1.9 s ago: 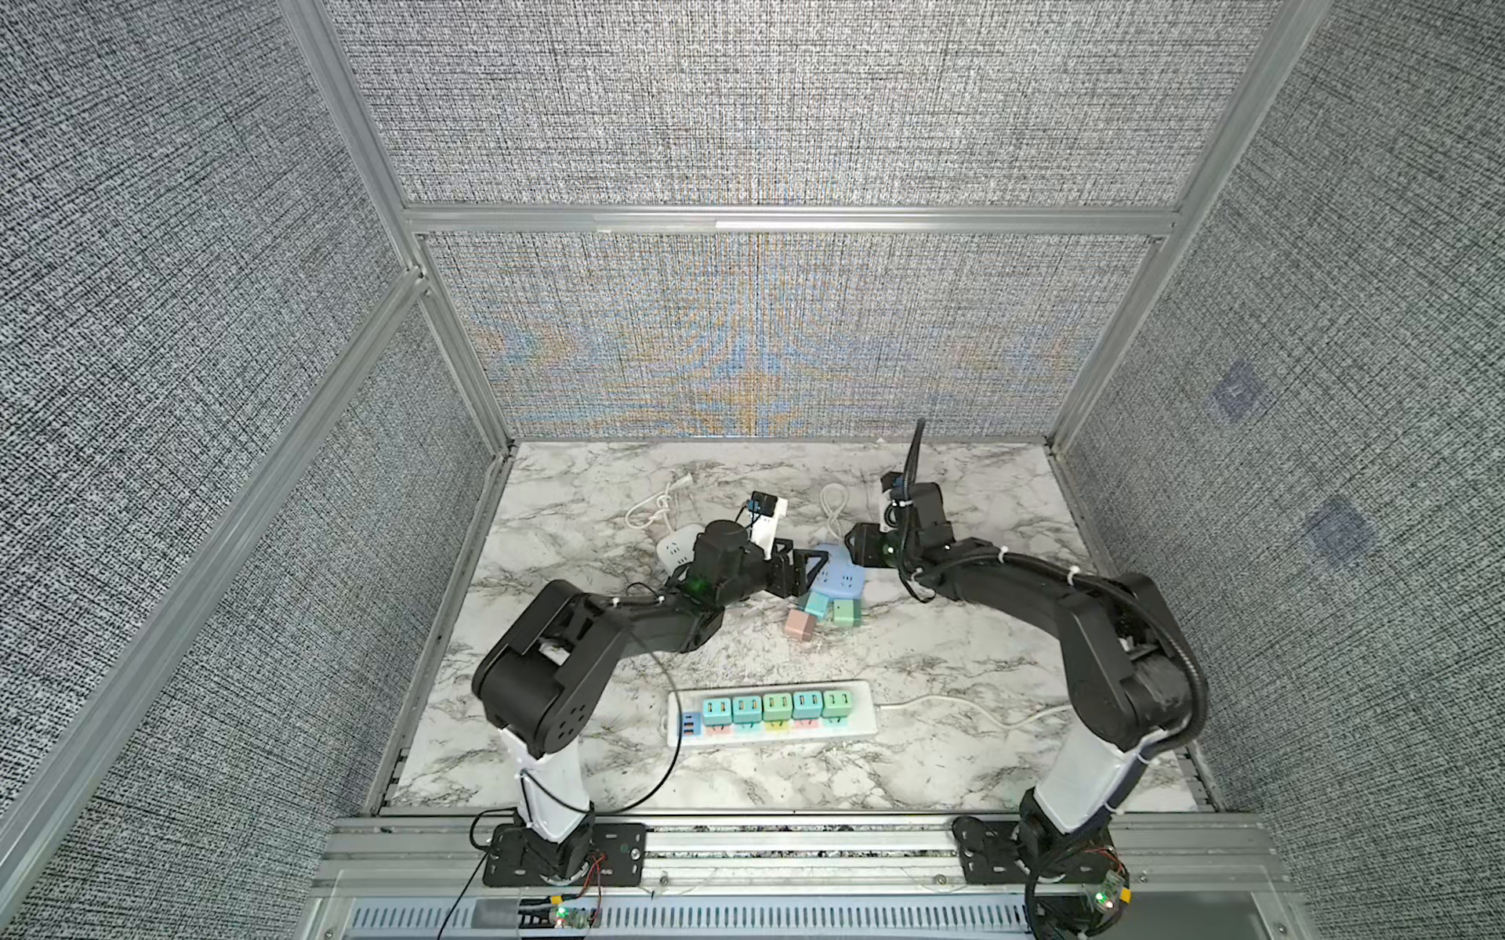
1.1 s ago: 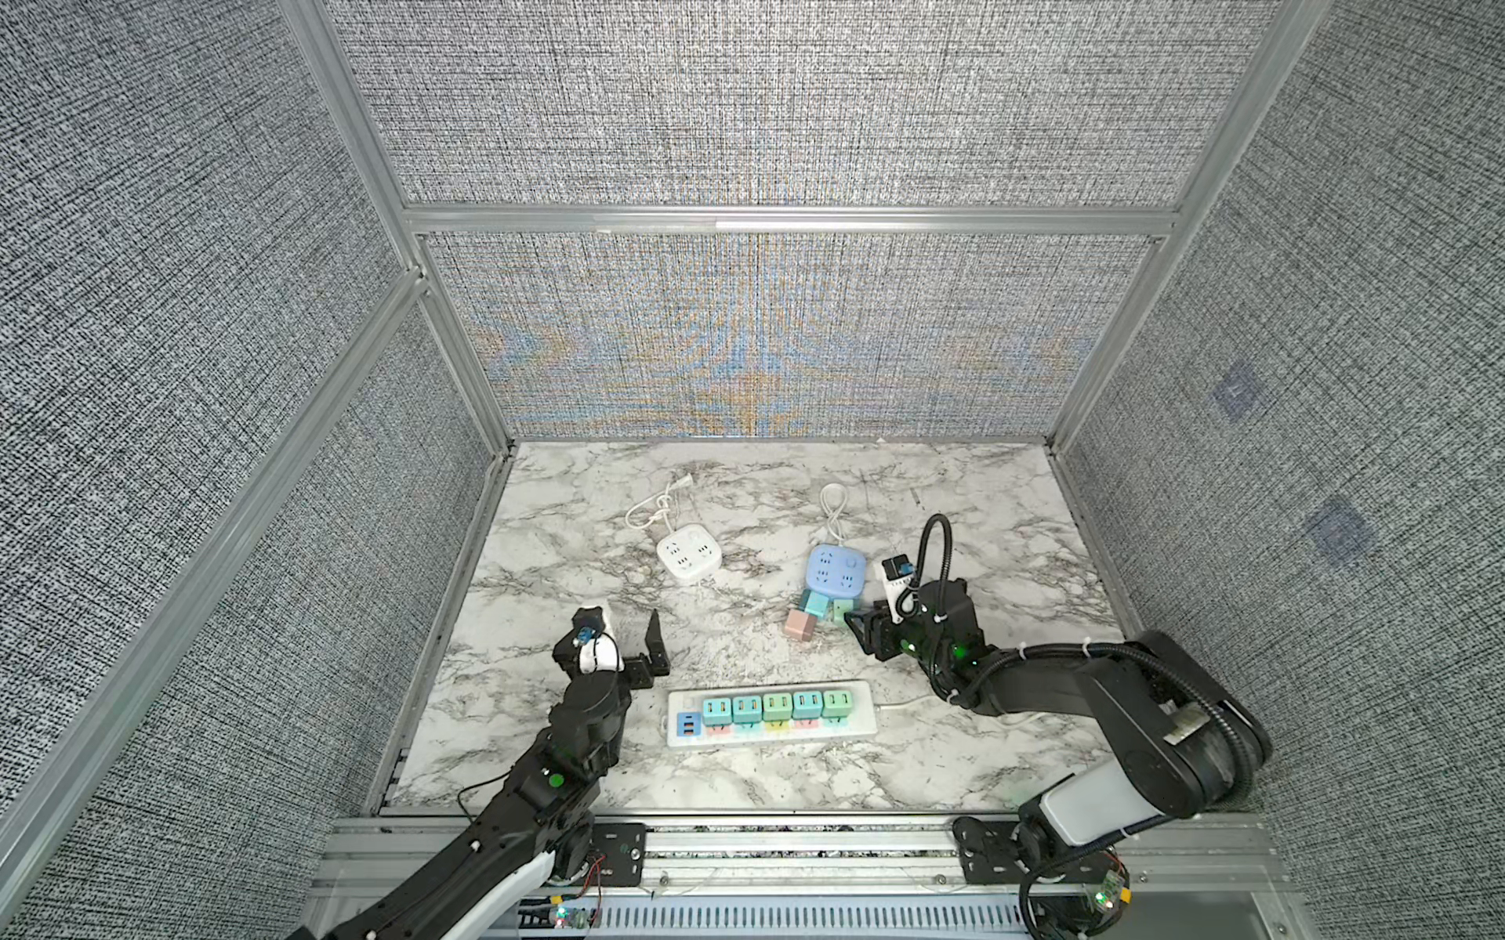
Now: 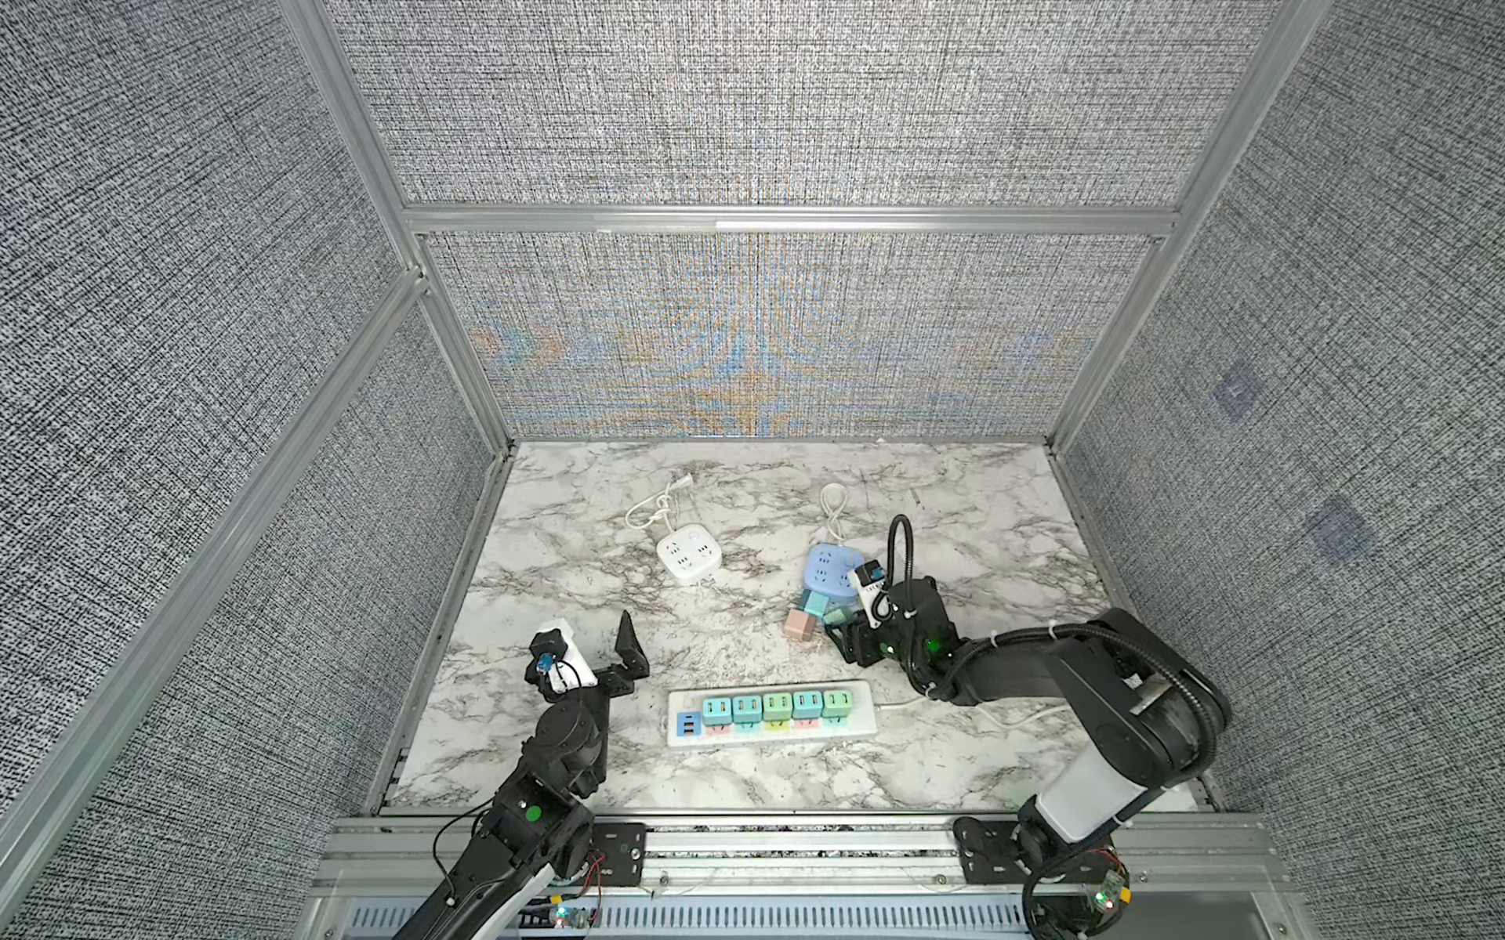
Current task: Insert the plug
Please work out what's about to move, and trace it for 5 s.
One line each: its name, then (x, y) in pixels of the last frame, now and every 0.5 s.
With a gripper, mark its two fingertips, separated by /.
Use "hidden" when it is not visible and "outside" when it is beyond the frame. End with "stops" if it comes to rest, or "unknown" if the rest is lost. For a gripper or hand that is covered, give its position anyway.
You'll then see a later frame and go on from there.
green plug: (835, 618) (825, 634) hidden hidden hidden hidden hidden hidden (884, 611) (884, 611) hidden
right gripper: (839, 653)/(825, 625) (841, 652)/(827, 621) (825, 660)/(811, 633) (833, 659)/(820, 628) (867, 652)/(860, 621) (883, 642)/(876, 612) (874, 630)/(867, 599) (876, 624)/(877, 593) (873, 638)/(870, 607) (865, 643)/(859, 612) (863, 625)/(863, 595)

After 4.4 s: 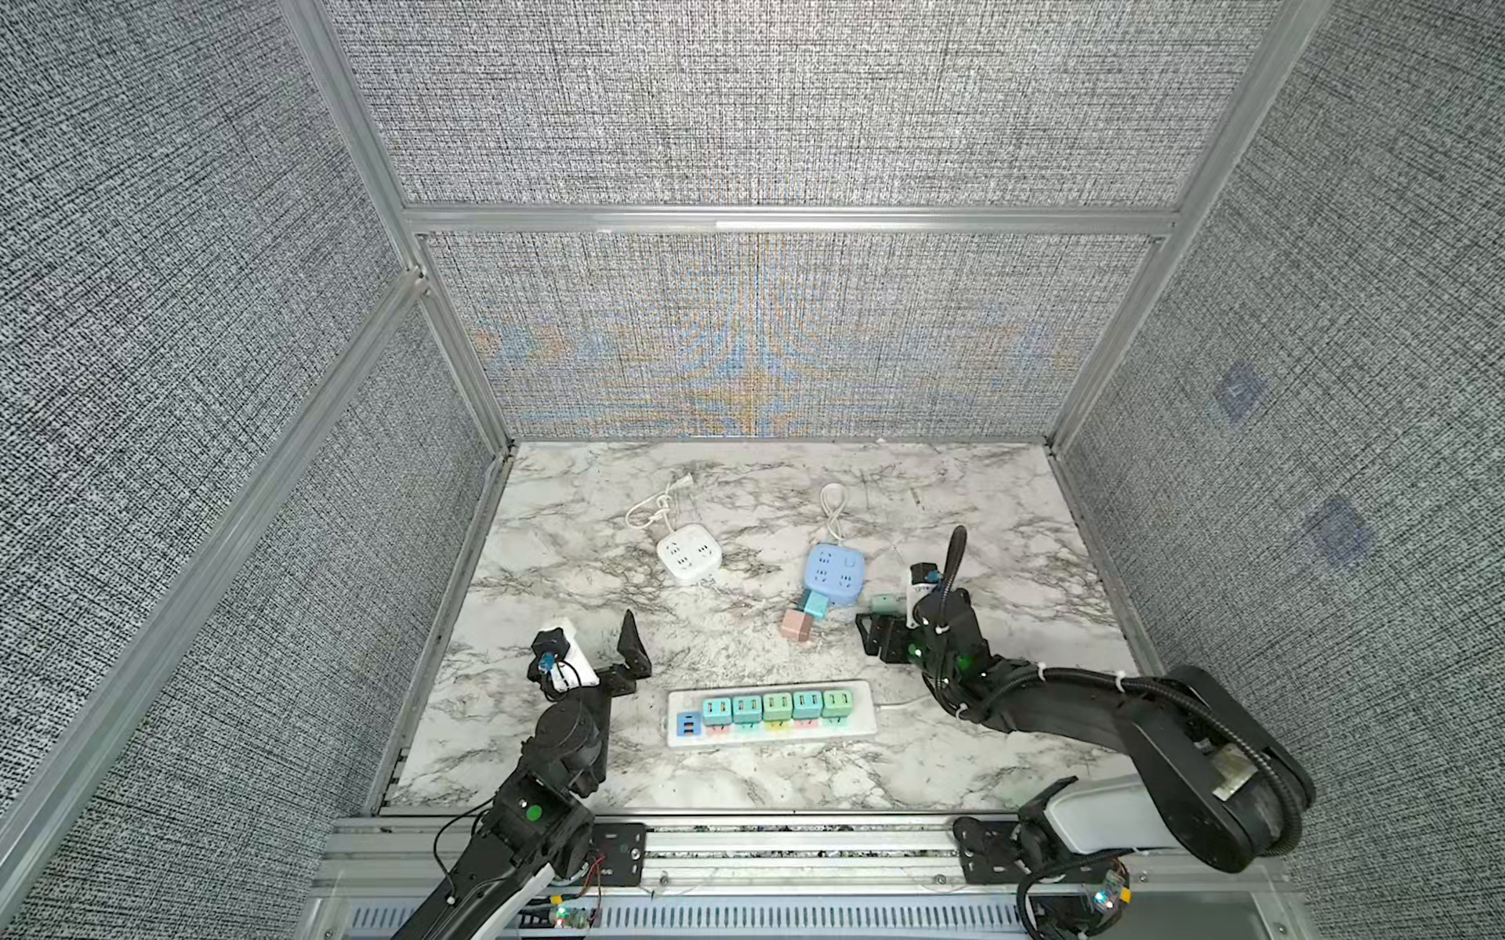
green plug: (884, 611) hidden hidden hidden (901, 573) (895, 593) (872, 616) (858, 625) (851, 637) stops
left gripper: (555, 623)/(628, 609) (557, 621)/(630, 609) (557, 620)/(630, 609) (559, 620)/(632, 609) (560, 622)/(633, 610) (574, 607)/(650, 600) (682, 564)/(738, 587) (778, 604)/(811, 637) (807, 606)/(835, 642) (821, 614)/(837, 651) (834, 622)/(839, 657)
right gripper: (865, 646)/(858, 616) (863, 629)/(862, 598) (867, 629)/(865, 598) (872, 630)/(869, 601) (882, 597)/(890, 575) (878, 600)/(899, 579) (856, 623)/(880, 597) (839, 634)/(861, 609) (835, 649)/(851, 620) stops

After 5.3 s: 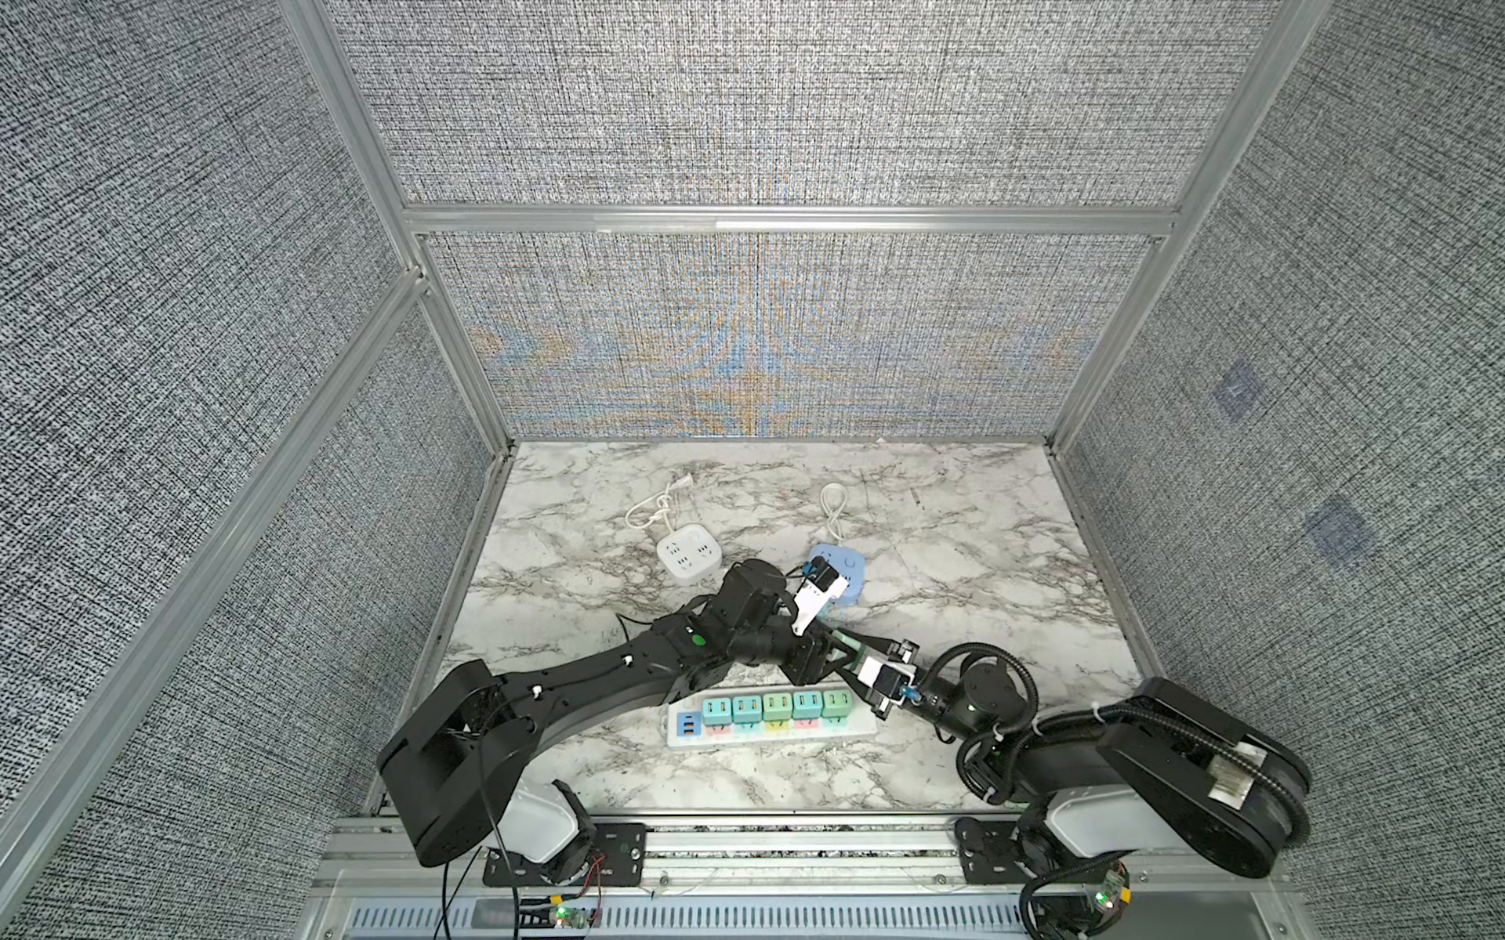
green plug: (844, 644) (844, 646) (802, 609) hidden hidden hidden hidden hidden hidden (835, 562) (844, 571)
left gripper: (837, 627)/(839, 656) (849, 639)/(839, 653) (815, 600)/(801, 615) (771, 588)/(759, 612) (758, 601)/(750, 621) (765, 603)/(758, 622) (779, 596)/(772, 614) (802, 578)/(797, 595) (821, 559)/(816, 571) (837, 555)/(832, 569) (849, 564)/(844, 580)
right gripper: (832, 656)/(844, 627) (835, 658)/(844, 627) (832, 661)/(872, 600) (884, 594)/(943, 568) (912, 561)/(974, 551) (923, 558)/(981, 554) (924, 555)/(983, 552) (922, 555)/(983, 552) (943, 552)/(999, 557) stops

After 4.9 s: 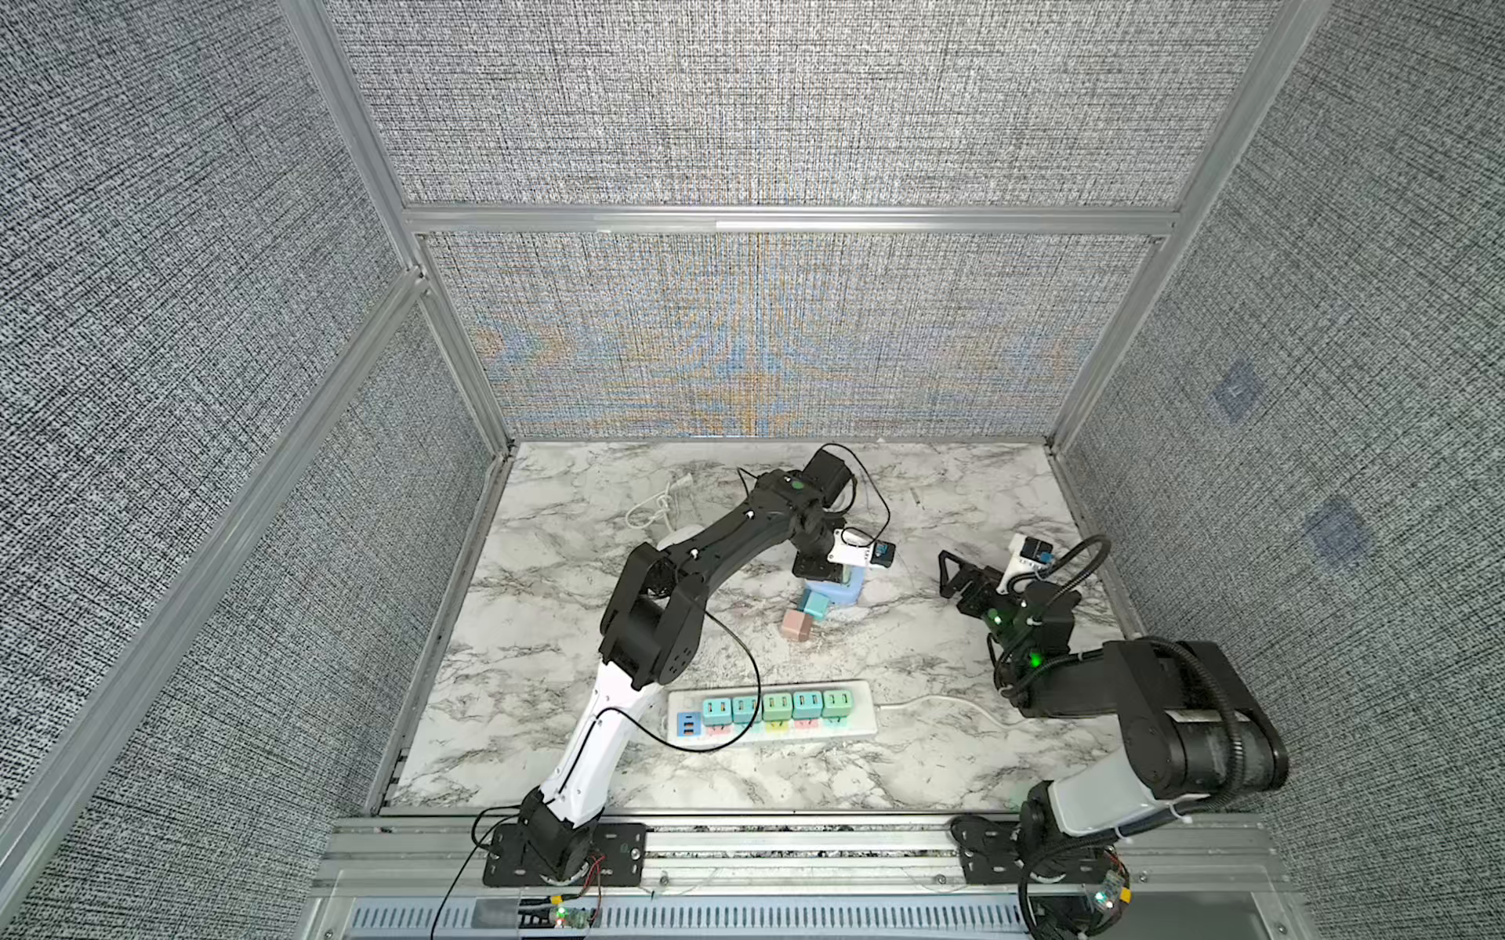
left gripper: (847, 564)/(842, 580) (854, 563)/(850, 580) (856, 564)/(852, 580) (857, 571)/(853, 589) (857, 574)/(853, 591) (858, 563)/(856, 587) (840, 520)/(850, 581) (684, 562)/(737, 591) (579, 606)/(651, 599) stops
right gripper: (943, 552)/(999, 557) (943, 552)/(999, 557) (943, 552)/(999, 557) (944, 552)/(999, 557) (945, 552)/(999, 557) (945, 552)/(999, 557) (942, 552)/(998, 557) (930, 549)/(988, 552) (868, 569)/(922, 564) (814, 620)/(804, 587) (795, 618)/(785, 585)

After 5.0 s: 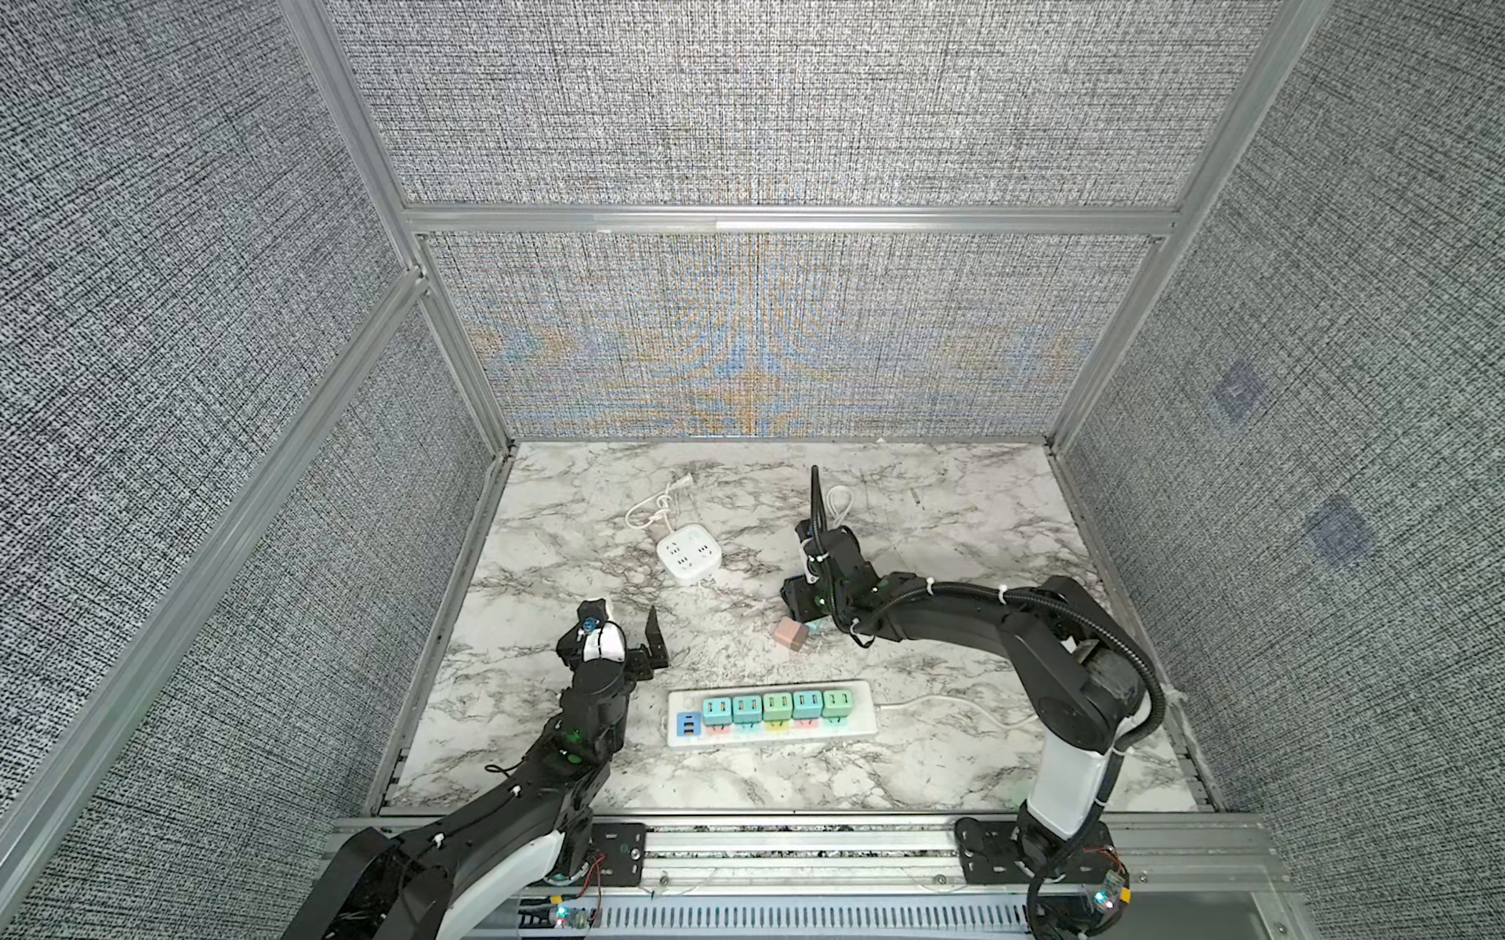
teal plug: (811, 616) hidden hidden (847, 616) (844, 616) hidden (872, 616) (870, 613) hidden hidden hidden
right gripper: (795, 618)/(785, 585) (823, 637)/(813, 603) (850, 644)/(844, 610) (875, 651)/(872, 616) (842, 632)/(843, 599) (832, 629)/(835, 596) (866, 650)/(870, 617) stops

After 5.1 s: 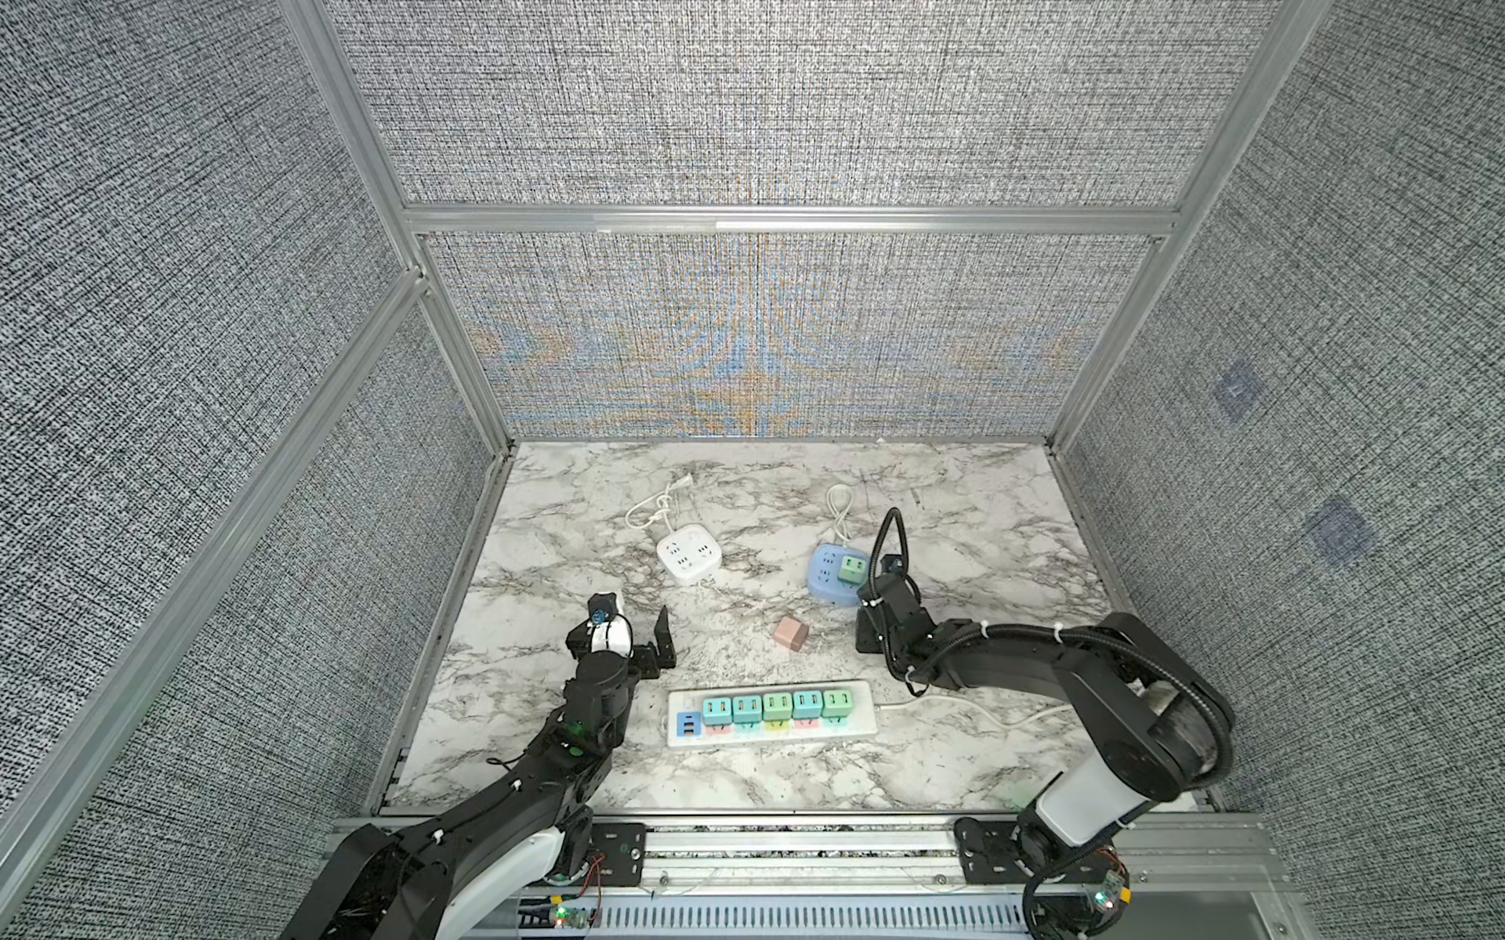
teal plug: hidden (856, 597) (847, 604) (851, 618) (842, 637) (839, 634) (839, 633) (812, 608) (767, 569) hidden hidden
left gripper: (595, 602)/(666, 604) (614, 573)/(684, 580) (694, 566)/(741, 590) (781, 590)/(811, 623) (804, 602)/(830, 637) (825, 616)/(837, 651) (837, 622)/(836, 644) (814, 600)/(809, 619) (767, 557)/(767, 580) (772, 575)/(767, 596) (778, 578)/(771, 595)
right gripper: (858, 644)/(861, 613) (839, 606)/(868, 587) (830, 613)/(858, 590) (835, 627)/(863, 602) (828, 651)/(844, 620) (828, 649)/(839, 618) (828, 647)/(841, 618) (829, 639)/(860, 603) (832, 627)/(891, 578) (906, 580)/(967, 563) (941, 571)/(999, 566)

